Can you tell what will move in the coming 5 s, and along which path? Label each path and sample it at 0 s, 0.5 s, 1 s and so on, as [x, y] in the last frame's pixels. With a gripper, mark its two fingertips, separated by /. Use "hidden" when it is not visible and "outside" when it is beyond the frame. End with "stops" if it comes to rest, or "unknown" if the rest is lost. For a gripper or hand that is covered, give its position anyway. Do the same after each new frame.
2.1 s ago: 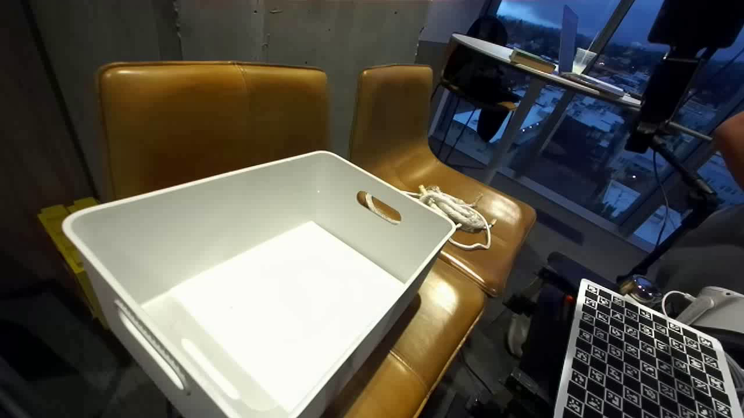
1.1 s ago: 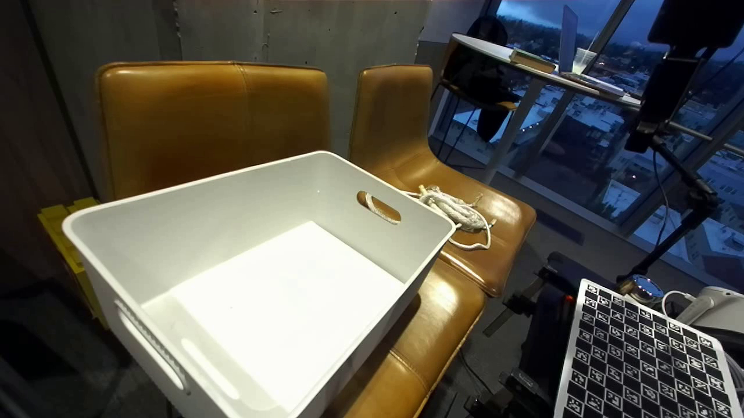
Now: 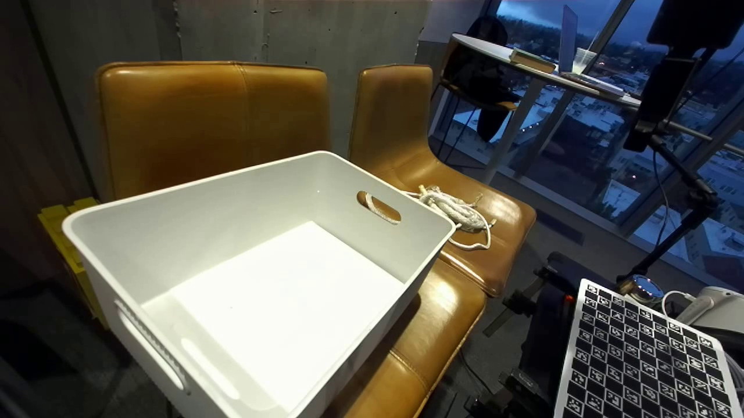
gripper: [638, 134]/[633, 149] [576, 156]/[562, 170] [516, 155]/[493, 163] [463, 175]/[432, 174] [429, 185]/[396, 175] [417, 223]/[382, 213] [415, 233]/[380, 224] [416, 232]/[380, 223] [419, 233]/[382, 225] [417, 236]/[391, 230] [410, 229]/[405, 228]

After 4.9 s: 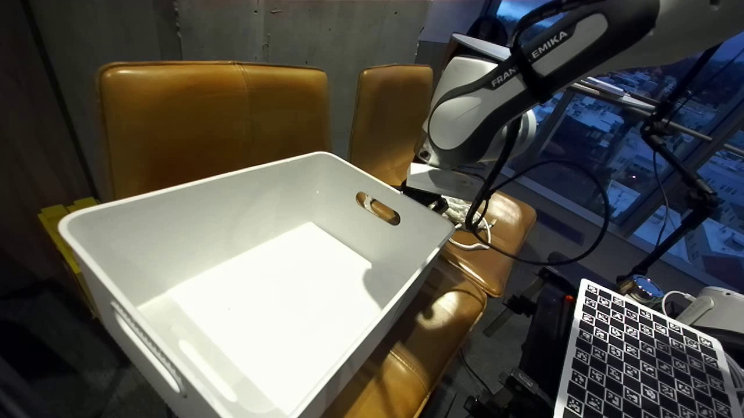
thick white braided rope: [401, 209] [405, 187] [416, 107] [409, 66] [399, 150] [372, 207] [343, 258] [315, 307] stops
gripper: [409, 231]/[401, 229] [434, 178]/[429, 177] [442, 82]/[438, 80] outside outside [411, 41]/[404, 40] [402, 57]/[387, 57] [458, 128]/[427, 142] [497, 143]/[471, 154] [494, 178]/[470, 190] [477, 196]/[454, 208]

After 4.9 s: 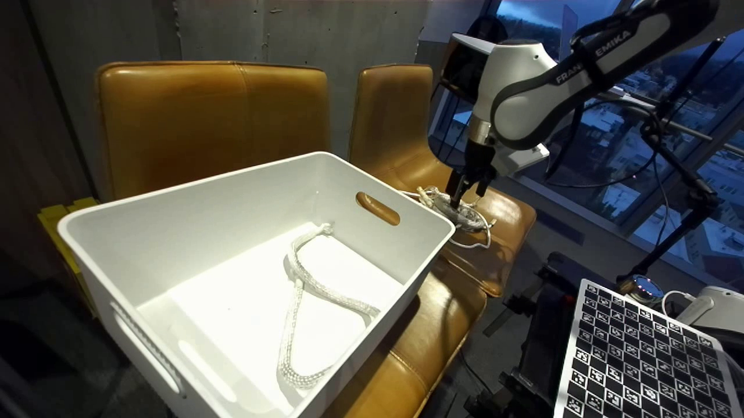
thick white twisted rope with taped ends: [453, 210] [453, 210] [453, 211] [452, 211] [450, 204] [444, 165] [438, 126] [434, 90] [442, 65] [444, 83] [439, 123]
gripper: [479, 194]/[455, 206] [469, 207]/[446, 220] [458, 215]/[444, 224] [450, 218]/[446, 220] [447, 215]/[445, 217] [439, 193]/[437, 195] [435, 139]/[432, 140] [450, 24]/[446, 24] outside outside [460, 40]/[456, 41]

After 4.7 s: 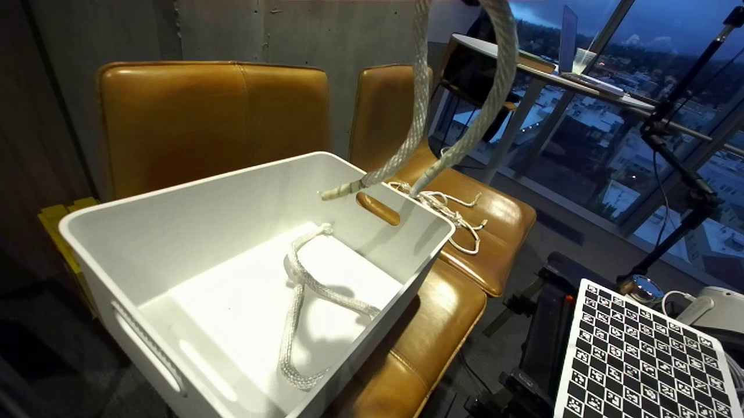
thick white twisted rope with taped ends: [443, 105] [435, 139] [427, 173] [423, 171] [368, 242] [348, 274] stops
gripper: [468, 1]/[463, 1] [455, 76]/[451, 78] [445, 117]/[442, 121] [442, 116]/[438, 119] [442, 93]/[427, 104] [479, 115]/[458, 137] [506, 142]/[489, 159] [493, 173]/[477, 189] [469, 195]/[453, 213] [456, 200]/[440, 218] [456, 206]/[440, 222]

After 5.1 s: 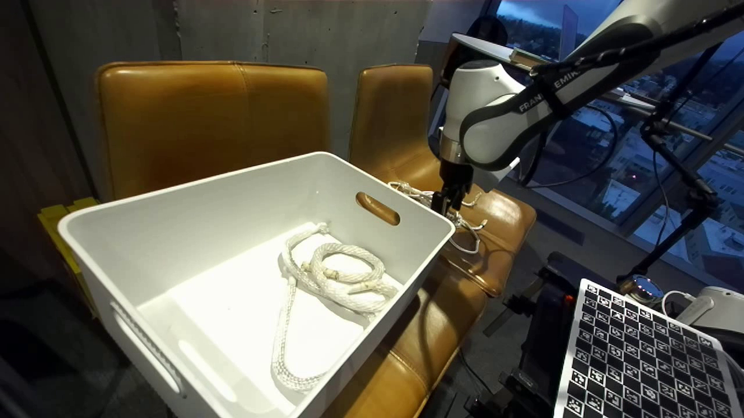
gripper: [456, 208]/[440, 223] [451, 219]/[446, 224] [444, 208]/[444, 208] [448, 183]/[447, 184] [452, 184]/[451, 185] [456, 187]/[455, 188] [463, 191]/[458, 196] [467, 198]/[466, 199] [474, 210]/[468, 218] [473, 208]/[459, 224] [466, 224]/[462, 230]

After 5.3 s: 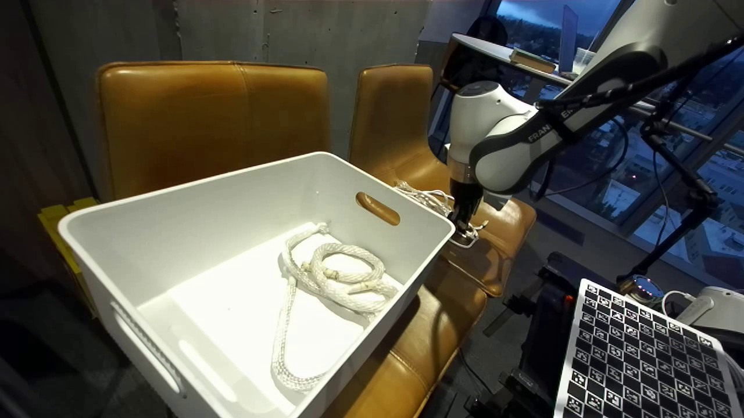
thin white knotted cord: [441, 210] [442, 207] [442, 169] [440, 137] [432, 121] [409, 160] [383, 193] [372, 171] [362, 126] [309, 96] [274, 111]
gripper: [463, 230]/[463, 230] [462, 203]/[461, 204] [469, 123]/[468, 124] [480, 1]/[480, 1] outside outside outside outside outside outside outside

